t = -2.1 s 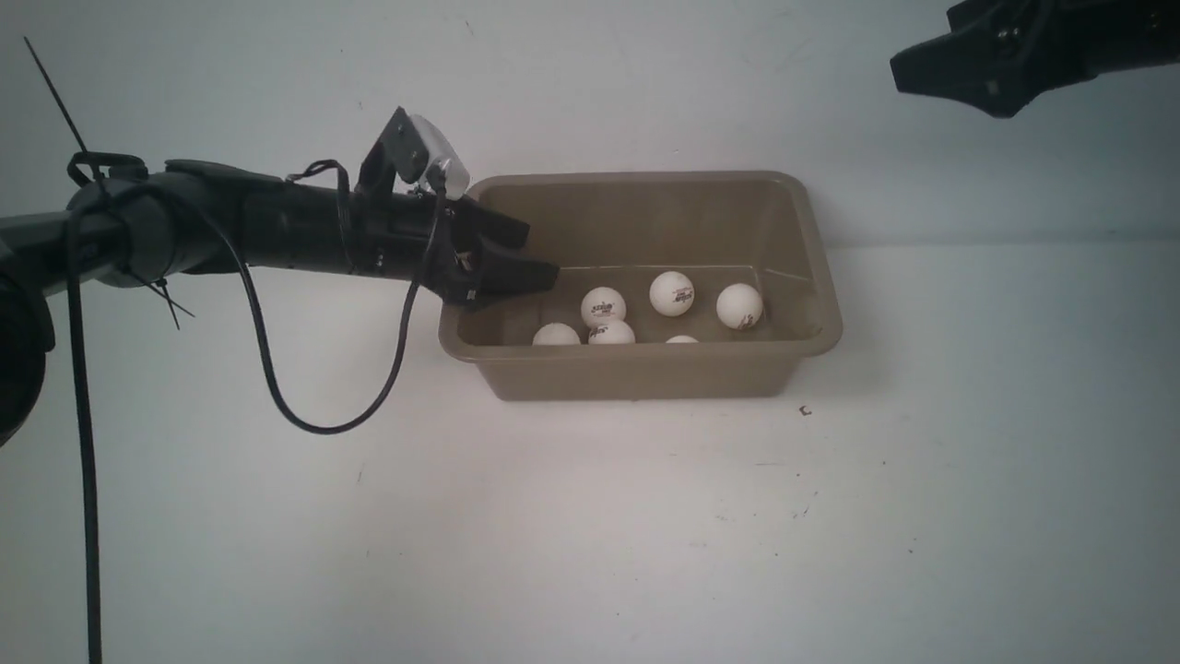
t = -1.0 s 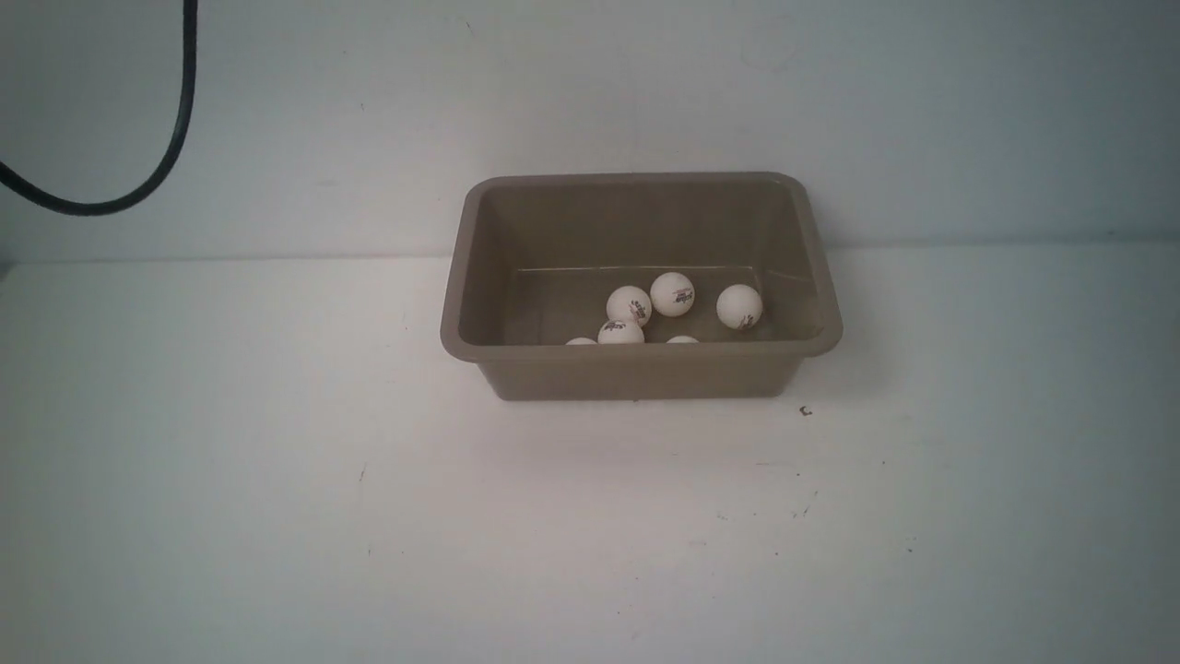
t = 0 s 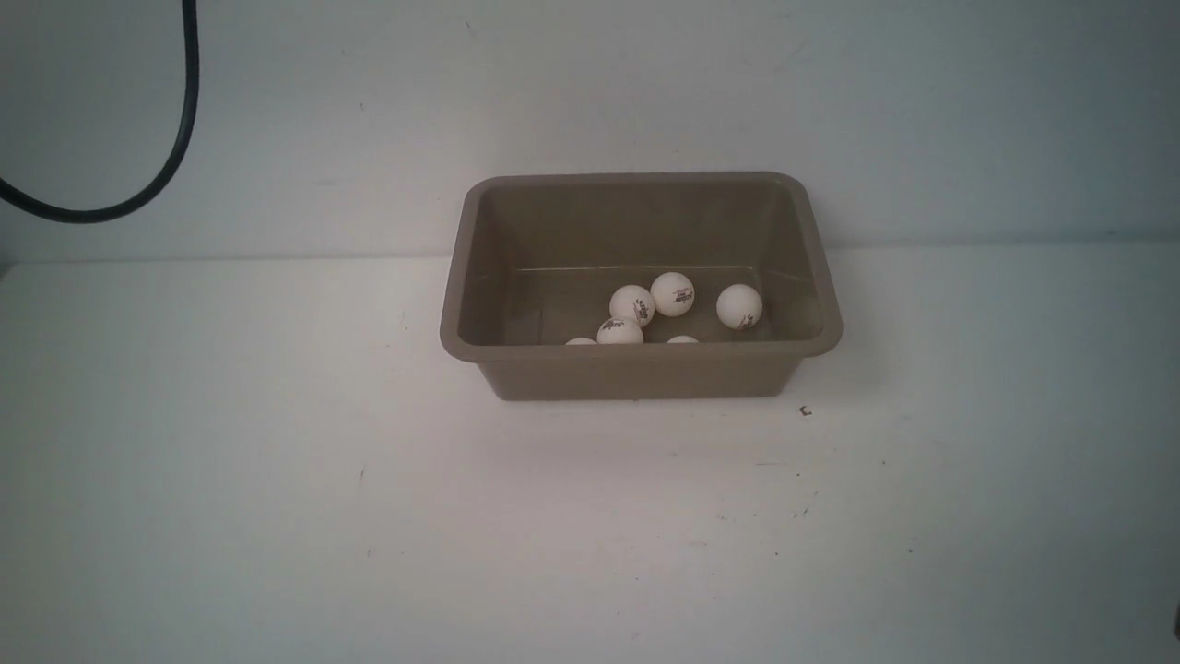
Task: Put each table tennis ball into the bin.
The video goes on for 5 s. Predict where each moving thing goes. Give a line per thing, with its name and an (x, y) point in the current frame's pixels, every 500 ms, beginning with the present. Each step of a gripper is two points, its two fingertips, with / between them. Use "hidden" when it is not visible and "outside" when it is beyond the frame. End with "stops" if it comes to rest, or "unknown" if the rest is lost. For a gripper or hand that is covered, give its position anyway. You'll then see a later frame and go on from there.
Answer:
robot's left gripper: outside outside outside outside outside (35, 648)/(132, 662) outside outside stops
robot's right gripper: outside outside outside outside outside outside outside outside outside outside (1131, 655)/outside

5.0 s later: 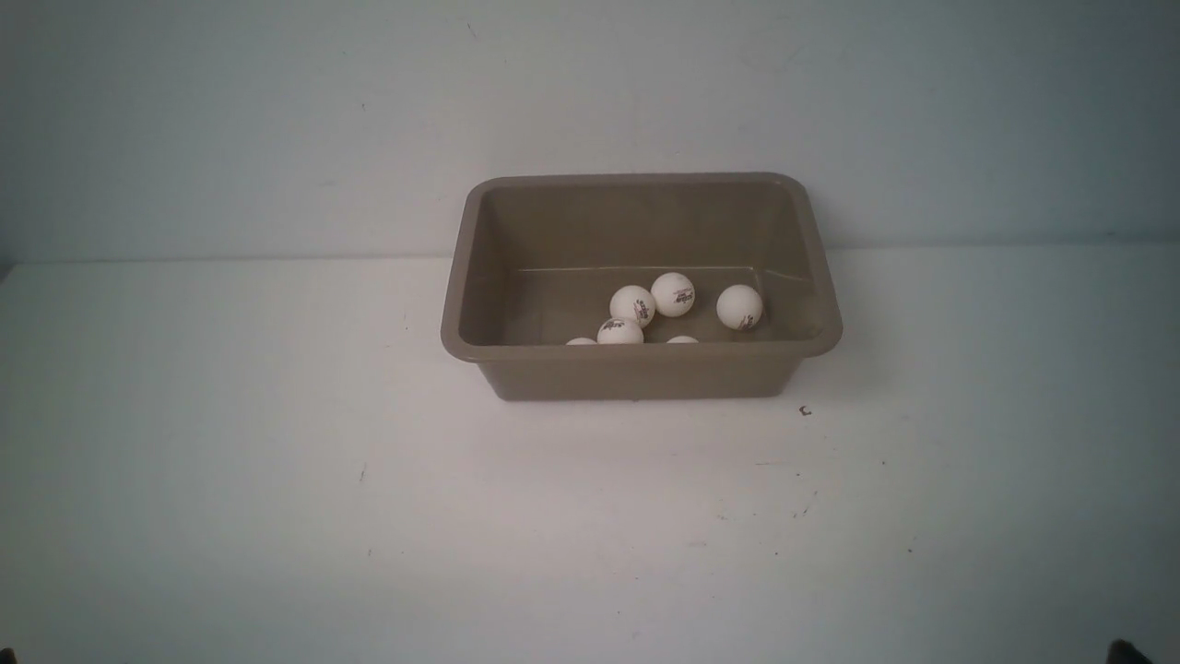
robot's right gripper: (1131, 655)/outside outside outside outside outside outside outside outside stops

